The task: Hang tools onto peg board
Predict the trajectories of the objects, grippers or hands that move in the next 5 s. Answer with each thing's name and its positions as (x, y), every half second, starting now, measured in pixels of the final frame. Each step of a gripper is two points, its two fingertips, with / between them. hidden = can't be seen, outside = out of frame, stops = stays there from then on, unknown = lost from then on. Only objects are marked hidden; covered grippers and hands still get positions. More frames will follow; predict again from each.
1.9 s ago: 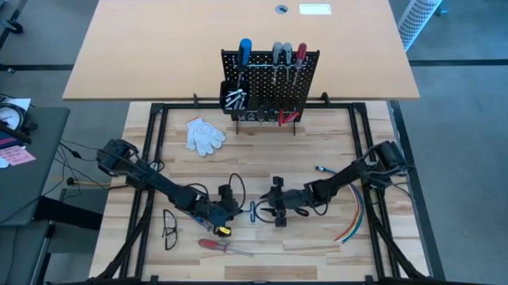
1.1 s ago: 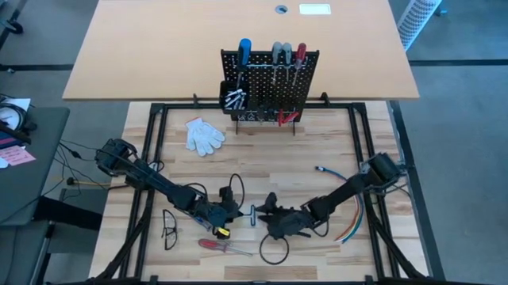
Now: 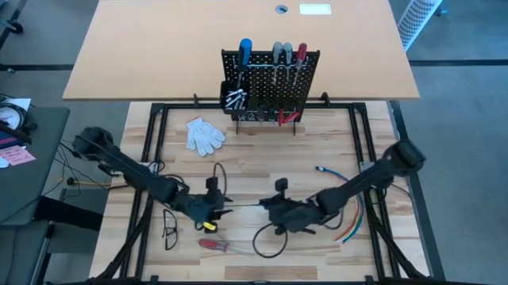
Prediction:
blue T-handle hex key: (251, 205) (259, 180) (252, 170) (251, 170) (251, 170) (251, 169) (246, 163) (243, 165) (243, 165) (244, 155) (252, 114)
robot's left gripper: (233, 203)/(233, 211) (242, 183)/(242, 190) (246, 169)/(246, 175) (243, 168)/(243, 174) (242, 171)/(242, 171) (241, 170)/(241, 170) (238, 166)/(238, 166) (239, 170)/(239, 170) (239, 170)/(239, 170) (238, 165)/(239, 168) (228, 157)/(230, 163)
robot's right gripper: (259, 201)/(259, 200) (269, 180)/(269, 179) (267, 166)/(267, 166) (264, 170)/(264, 169) (263, 171)/(263, 170) (268, 170)/(268, 166) (273, 165)/(273, 161) (257, 171)/(255, 158) (253, 169)/(253, 164) (253, 153)/(253, 152) (261, 116)/(261, 115)

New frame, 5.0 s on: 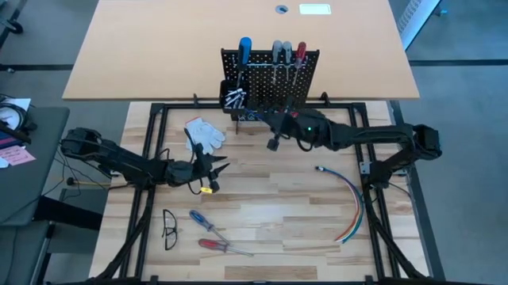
blue T-handle hex key: (252, 114) (252, 108) (251, 107) (251, 106) (250, 105) (253, 103) (251, 105) (250, 109) (250, 113) (249, 118) (249, 120)
robot's left gripper: (228, 157)/(230, 163) (228, 158)/(230, 163) (228, 158)/(230, 163) (228, 158)/(230, 163) (228, 158)/(230, 163) (228, 158)/(230, 163) (228, 158)/(230, 163) (228, 158)/(230, 163) (228, 158)/(230, 163) (229, 166)/(230, 172) (215, 211)/(213, 218)
robot's right gripper: (261, 116)/(261, 115) (262, 109)/(262, 109) (260, 109)/(261, 109) (258, 108)/(258, 107) (257, 109)/(257, 109) (261, 105)/(261, 105) (260, 107)/(260, 107) (256, 111)/(257, 110) (255, 115)/(257, 111) (255, 130)/(259, 121) (268, 209)/(266, 200)

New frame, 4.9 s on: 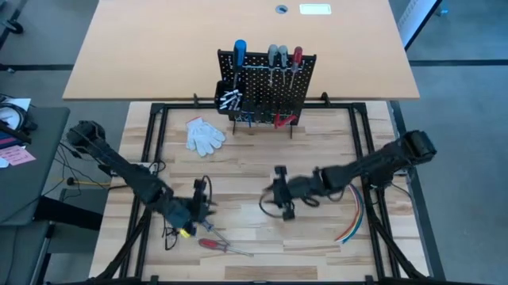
dark blue screwdriver: (208, 226) (208, 226) (214, 220) (225, 210) (230, 203) (236, 193) (244, 179) (250, 148) (253, 93) (252, 56) (256, 45)
robot's left gripper: (219, 203)/(218, 209) (205, 217)/(203, 228) (206, 212)/(205, 219) (216, 202)/(216, 209) (222, 200)/(222, 206) (224, 196)/(224, 204) (212, 187)/(213, 195) (225, 183)/(229, 192) (232, 185)/(235, 195) stops
robot's right gripper: (264, 200)/(263, 190) (266, 208)/(264, 198) (263, 207)/(262, 198) (256, 212)/(255, 201) (254, 209)/(253, 201) (254, 202)/(254, 201) (266, 190)/(266, 189) (273, 172)/(273, 171) (274, 119)/(275, 118) (267, 88)/(268, 87) (266, 79)/(266, 79)

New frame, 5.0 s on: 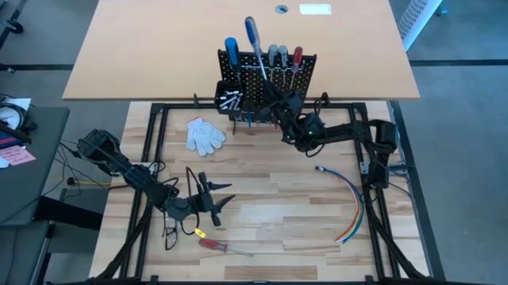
dark blue screwdriver: (256, 45) (255, 46) (254, 47) (253, 48) (251, 52) (257, 61) stops
long red screwdriver: (222, 247) (222, 247) (222, 247) (222, 247) (222, 247) (222, 247) (222, 247) (222, 247) (222, 247) (225, 246) (226, 230)
robot's left gripper: (232, 185)/(235, 194) (232, 185)/(235, 194) (232, 185)/(235, 194) (232, 185)/(235, 194) (232, 185)/(235, 194) (232, 185)/(235, 194) (231, 193)/(233, 203) (214, 238)/(210, 249) (209, 235)/(207, 248) (213, 233)/(211, 243) (217, 215)/(217, 221)
robot's right gripper: (266, 79)/(266, 79) (265, 80)/(265, 79) (261, 82)/(262, 81) (260, 82)/(261, 82) (260, 83)/(260, 82) (251, 90)/(255, 88) (240, 124)/(247, 112) (255, 218)/(252, 205) (248, 245)/(243, 233) (251, 247)/(246, 235) (254, 227)/(252, 215)

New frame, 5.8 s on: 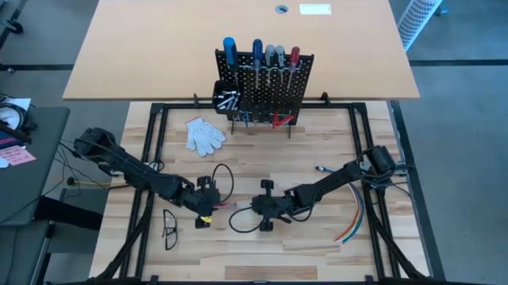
long red screwdriver: (227, 205) (240, 180) (250, 107) (250, 60) (242, 54) (242, 53) (243, 54) (245, 58) (246, 66) stops
robot's left gripper: (217, 201)/(217, 208) (207, 188)/(209, 197) (219, 183)/(223, 192) stops
robot's right gripper: (251, 207)/(251, 206) (258, 188)/(258, 187) (255, 129)/(256, 128) (241, 86)/(242, 85) (242, 78)/(243, 78) (243, 77)/(244, 76) (244, 75)/(245, 75) (247, 74)/(248, 74) (241, 83)/(246, 79) (230, 109)/(239, 98) (237, 106)/(245, 96)

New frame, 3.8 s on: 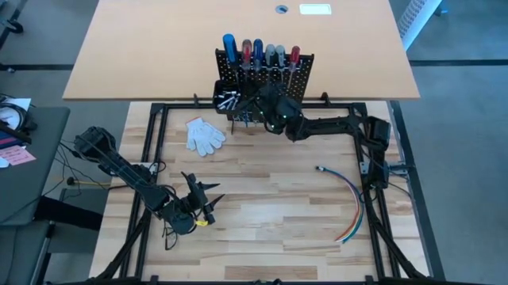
robot's right gripper: (244, 78)/(247, 77) (233, 97)/(243, 88) (235, 109)/(243, 98) (237, 107)/(245, 97) (239, 118)/(243, 110) (239, 127)/(240, 121) (240, 96)/(240, 95) (245, 87)/(245, 86) (247, 83)/(248, 82) (246, 93)/(247, 91) (254, 83)/(255, 82)

